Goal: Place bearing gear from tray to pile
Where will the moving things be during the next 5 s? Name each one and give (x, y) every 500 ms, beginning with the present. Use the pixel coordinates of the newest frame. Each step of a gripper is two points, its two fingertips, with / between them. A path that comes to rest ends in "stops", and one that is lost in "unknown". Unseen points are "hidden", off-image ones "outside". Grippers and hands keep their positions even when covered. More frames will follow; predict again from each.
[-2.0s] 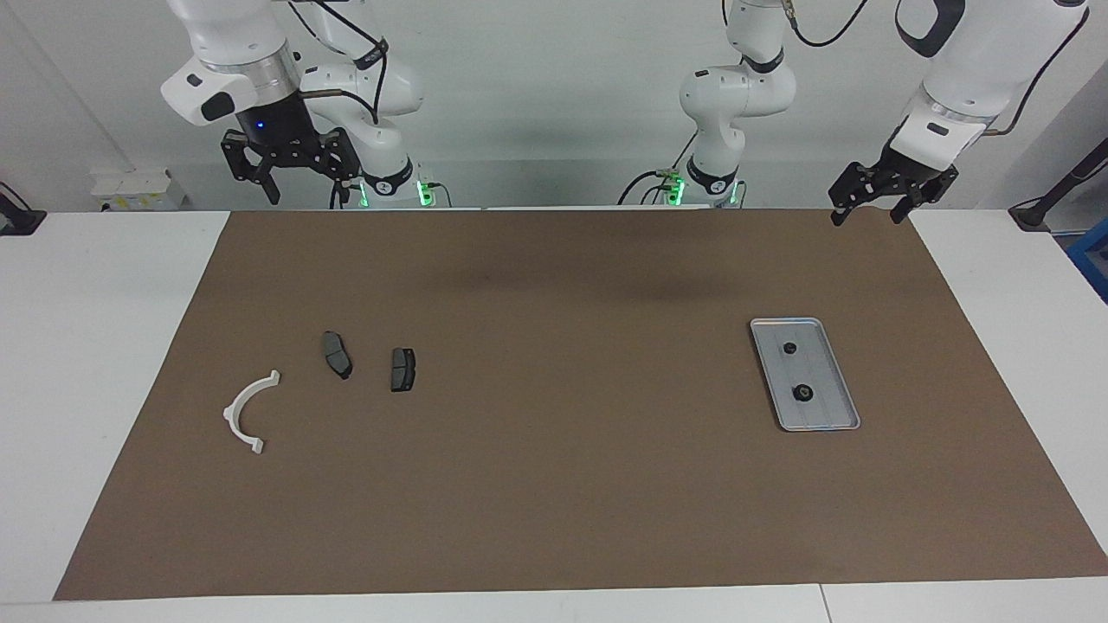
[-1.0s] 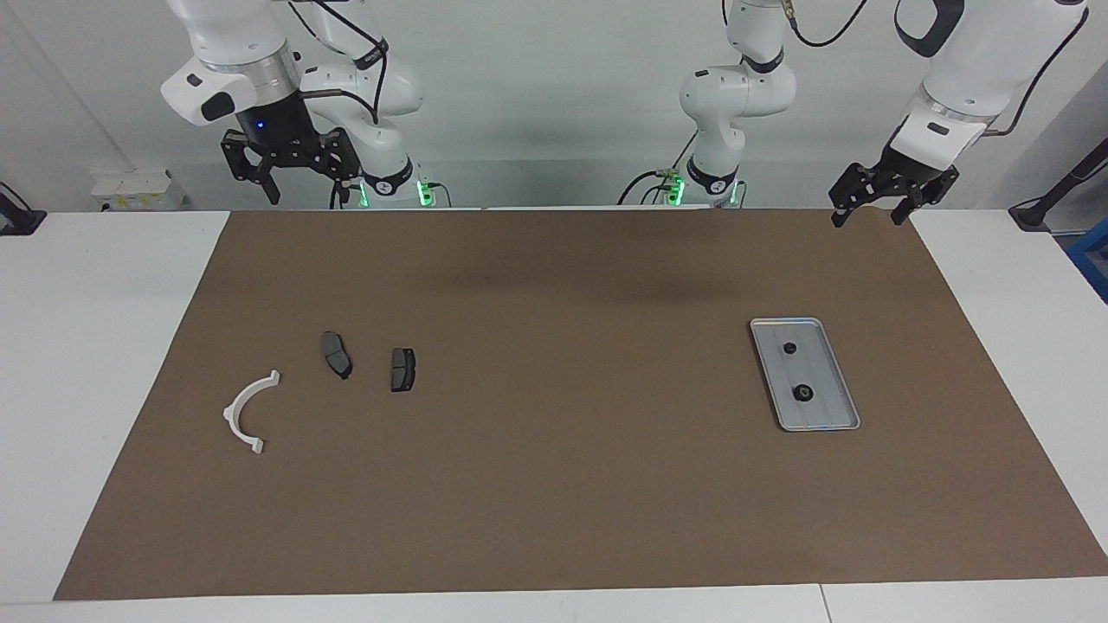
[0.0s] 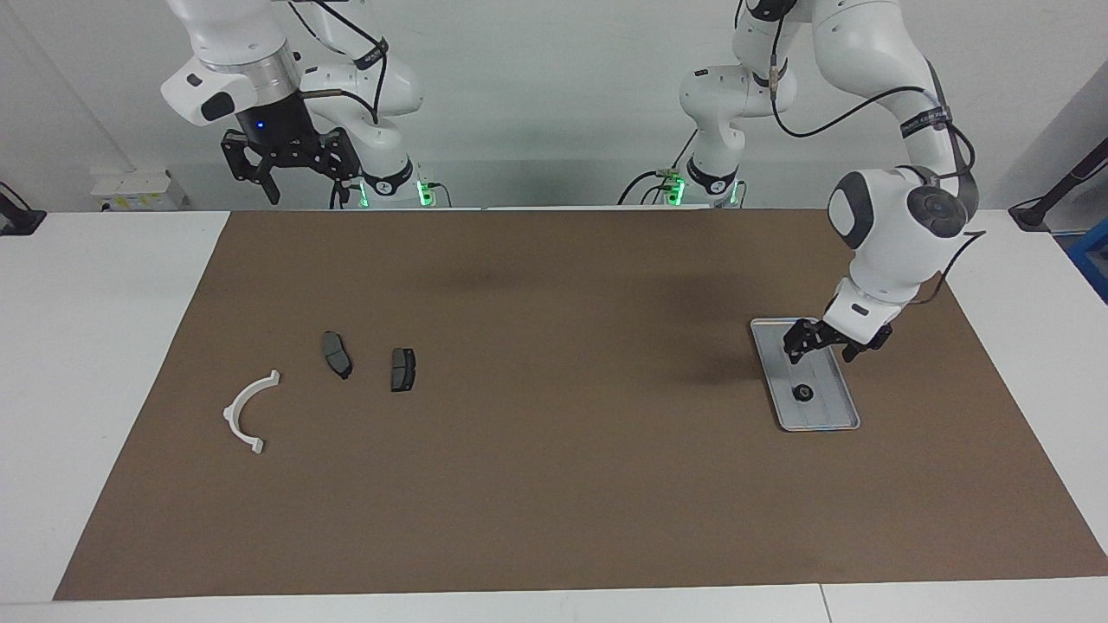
small black bearing gear: (789, 348) (789, 348) (789, 348) (789, 348) (789, 348) (789, 348) (791, 348) (812, 351) (685, 350) (631, 350) (607, 356)
robot's left gripper: (795, 361)/(845, 359) (778, 360)/(825, 362) (771, 349)/(816, 353) (775, 348)/(817, 352) (773, 348)/(810, 351) (774, 346)/(803, 349) (782, 347)/(794, 348) (810, 350)/(823, 352) (673, 347)/(686, 348) (613, 340)/(625, 341) (599, 359)/(610, 361)
robot's right gripper: (278, 200)/(342, 199) (277, 200)/(342, 199) (275, 200)/(340, 199) (275, 200)/(340, 199) (275, 200)/(340, 199) (290, 241)/(352, 240) (338, 321)/(393, 323) (340, 330)/(394, 332) stops

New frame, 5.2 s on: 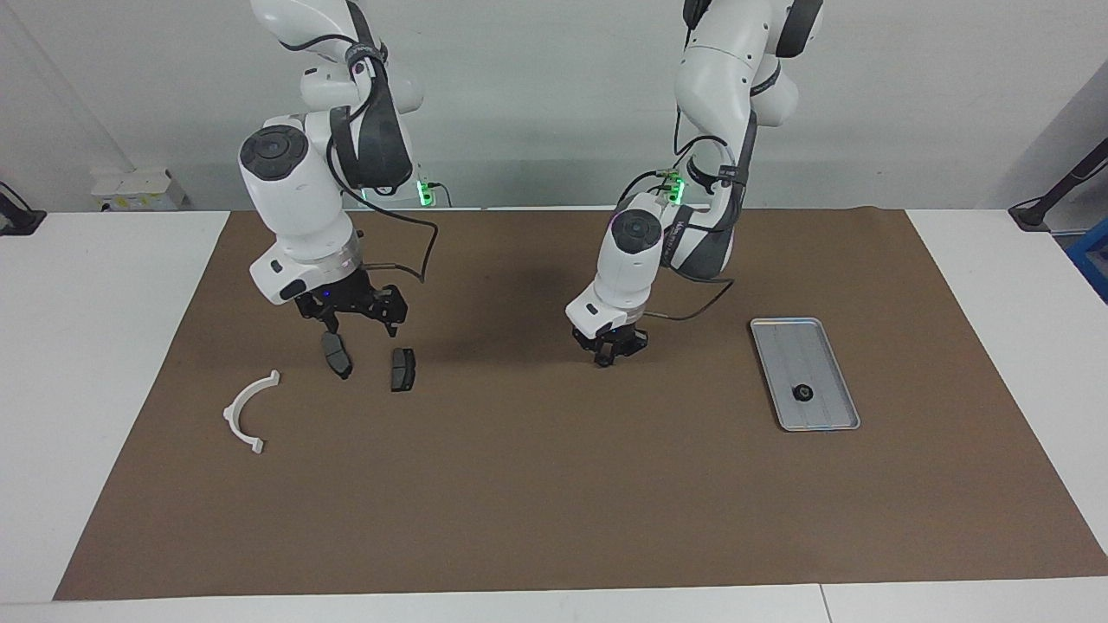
small black bearing gear: (602, 360) (602, 362) (602, 362) (602, 362) (602, 362) (602, 362) (602, 362) (602, 362) (603, 362) (592, 363) (459, 369)
large black bearing gear: (802, 393) (802, 393) (802, 393) (802, 393) (802, 393) (802, 393) (802, 393) (802, 393) (802, 392) (821, 374) (804, 333)
robot's left gripper: (597, 361)/(608, 363) (596, 362)/(610, 364) (611, 302)/(660, 308) (775, 322)/(828, 327) (786, 369)/(833, 372) (781, 390)/(825, 392) (785, 393)/(829, 396) (788, 397)/(832, 401) (800, 401)/(818, 403) (817, 382)/(836, 384) (824, 339)/(844, 341)
robot's right gripper: (337, 330)/(391, 333) (337, 330)/(391, 333) (342, 329)/(396, 333) (460, 309)/(510, 320) (539, 320)/(587, 334) (576, 347)/(620, 363) (581, 357)/(624, 373) (588, 359)/(625, 373) (597, 365)/(618, 373) (598, 369)/(608, 374) (428, 357)/(442, 359)

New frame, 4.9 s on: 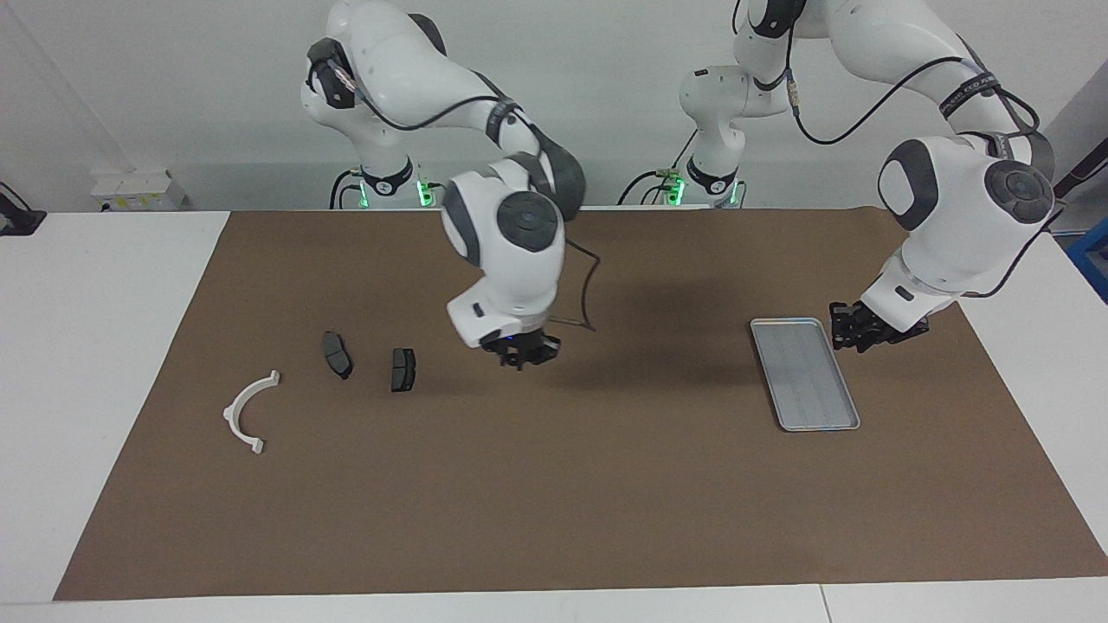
small black bearing gear: (511, 360) (337, 392) (322, 437) (324, 450) stops
large black bearing gear: (845, 341) (707, 315) (596, 318) (592, 346) (582, 351) (592, 363) stops
robot's left gripper: (839, 345)/(859, 347) (708, 322)/(727, 321) (590, 326)/(607, 323) (586, 356)/(602, 353) (576, 359)/(592, 356) (589, 373)/(604, 369) (588, 374)/(604, 370) (588, 376)/(603, 372) (589, 378)/(604, 375) (575, 361)/(611, 352) (699, 270)/(745, 263)
robot's right gripper: (504, 363)/(517, 366) (324, 393)/(339, 392) (319, 442)/(333, 441) (317, 456)/(330, 455) (301, 443)/(346, 441) (306, 358)/(368, 353) (339, 308)/(401, 306) (346, 307)/(408, 306) (346, 307)/(408, 306) (346, 307)/(408, 306) (421, 299)/(478, 306)

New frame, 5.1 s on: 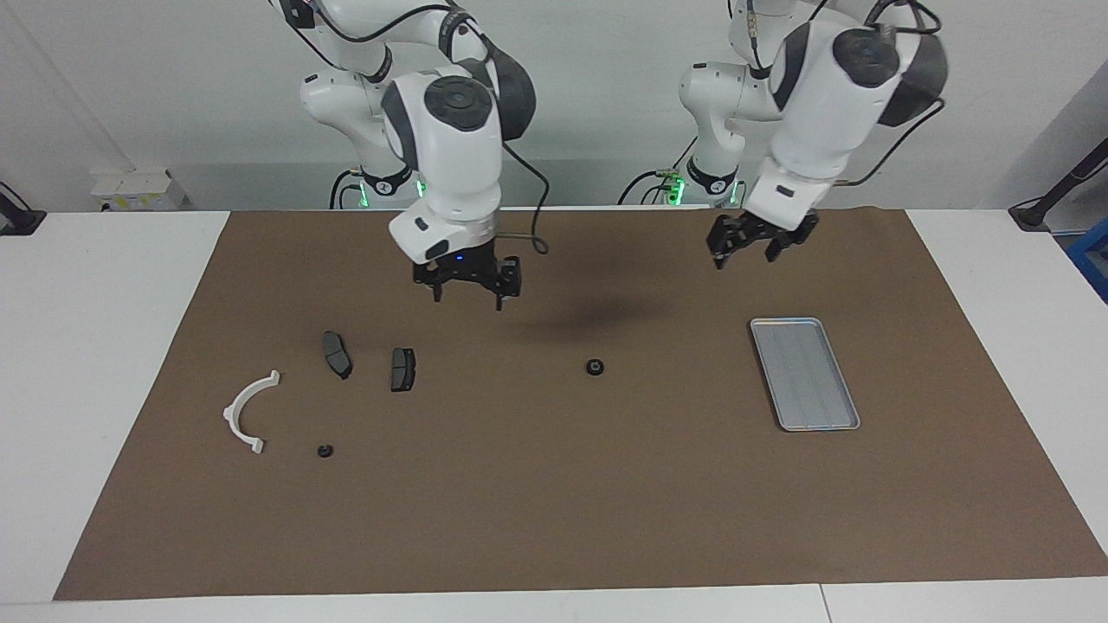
large black bearing gear: (594, 367) (594, 367) (594, 367) (594, 367) (594, 367) (594, 367) (565, 366) (480, 380) (393, 416) (364, 432) (367, 433)
robot's left gripper: (722, 265)/(770, 258) (860, 236)/(910, 236) (829, 256)/(879, 255) (809, 255)/(860, 254) (806, 253)/(860, 252) (816, 250)/(871, 248) (833, 250)/(887, 246) (850, 249)/(903, 244) (850, 252)/(904, 248) stops
robot's right gripper: (440, 298)/(497, 307) (537, 320)/(587, 330) (581, 353)/(627, 363) (579, 364)/(625, 374) (572, 365)/(617, 373) (583, 368)/(604, 372) (576, 363)/(592, 367) (416, 378)/(438, 378) (353, 427)/(373, 426) (356, 437)/(375, 436) (348, 436)/(384, 434)

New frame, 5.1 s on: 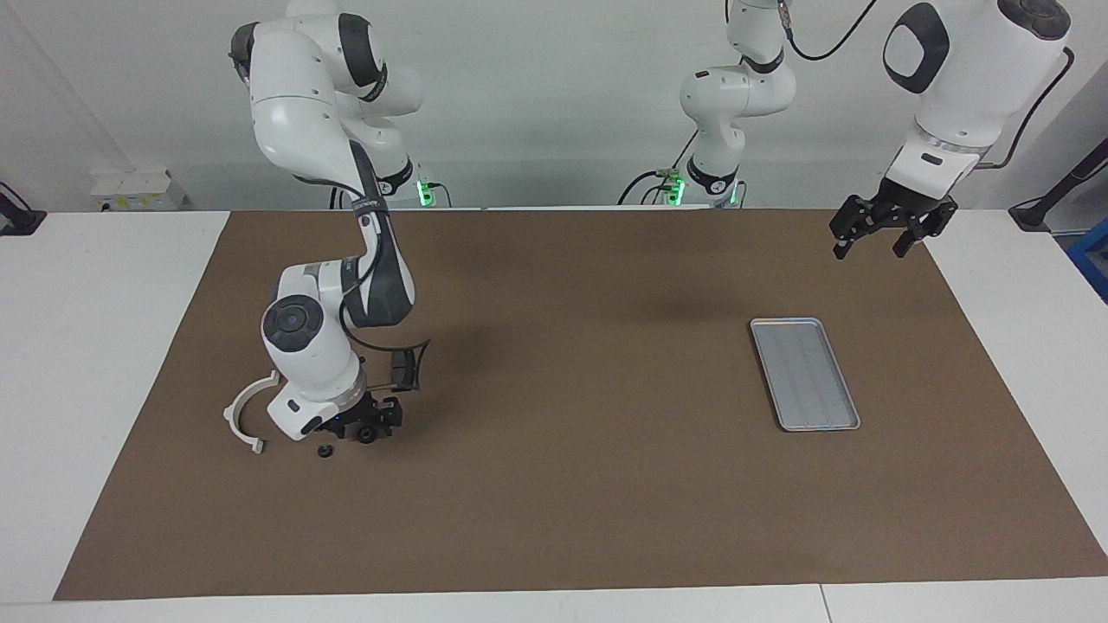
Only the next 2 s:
robot's right gripper: (344, 435)/(386, 433) (318, 426)/(372, 425) (299, 393)/(356, 392) (279, 256)/(342, 256) (283, 198)/(345, 199)

